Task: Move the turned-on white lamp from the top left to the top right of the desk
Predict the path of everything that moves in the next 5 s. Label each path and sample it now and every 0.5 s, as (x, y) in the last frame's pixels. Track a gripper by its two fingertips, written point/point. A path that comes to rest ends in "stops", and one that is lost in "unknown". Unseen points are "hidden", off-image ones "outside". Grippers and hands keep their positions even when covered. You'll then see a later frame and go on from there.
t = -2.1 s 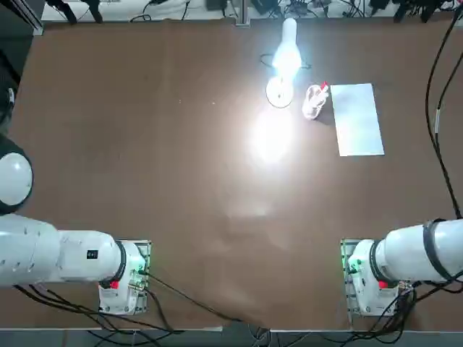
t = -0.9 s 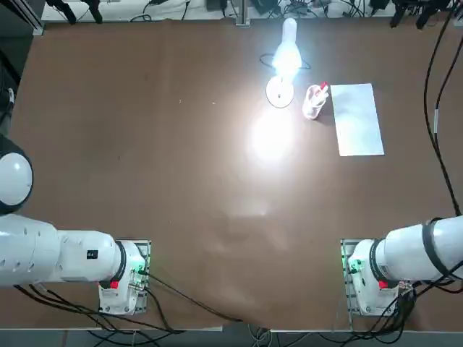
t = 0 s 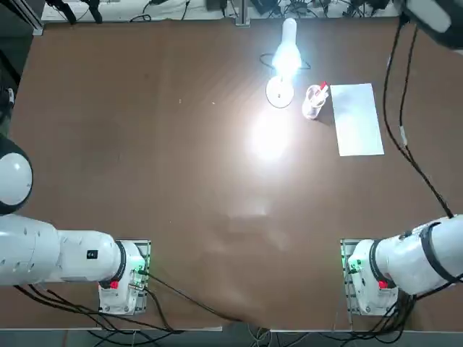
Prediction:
white desk lamp: (284, 67) (284, 67) (284, 67) (284, 67) (284, 67) (284, 67) (284, 66) (292, 45) (320, 16) (369, 13) (412, 27)
right gripper: outside (272, 14)/(297, 17) (274, 25)/(299, 28) (275, 36)/(300, 38) (276, 40)/(301, 42) (276, 43)/(300, 44) (280, 41)/(297, 43) (281, 40)/(297, 41) outside outside outside

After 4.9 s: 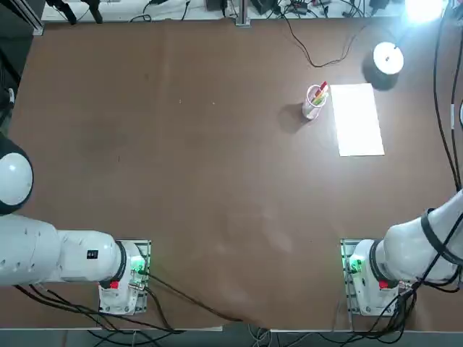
white desk lamp: (410, 22) (411, 33) (409, 40) (405, 43) (404, 42) (402, 43) stops
right gripper: outside outside (423, 7)/(437, 12) (418, 9)/(432, 15) (416, 10)/(430, 16) (415, 12)/(428, 17) (413, 14)/(427, 20) (411, 14)/(430, 22) (413, 10)/(434, 19) (414, 7)/(437, 17) outside

